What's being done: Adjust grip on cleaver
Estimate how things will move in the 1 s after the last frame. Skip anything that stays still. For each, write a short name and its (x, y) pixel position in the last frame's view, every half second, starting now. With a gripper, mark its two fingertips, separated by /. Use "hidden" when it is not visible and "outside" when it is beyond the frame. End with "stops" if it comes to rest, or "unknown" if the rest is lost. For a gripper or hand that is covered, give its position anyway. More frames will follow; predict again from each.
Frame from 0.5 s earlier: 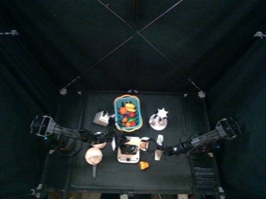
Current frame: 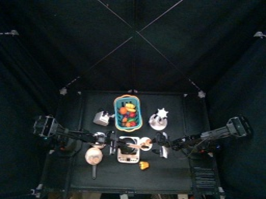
left gripper: (129, 144)/(128, 146) (133, 146)/(133, 148) (136, 150)/(135, 152)
right gripper: (146, 142)/(148, 150) (148, 144)/(147, 149) (148, 147)/(148, 152)

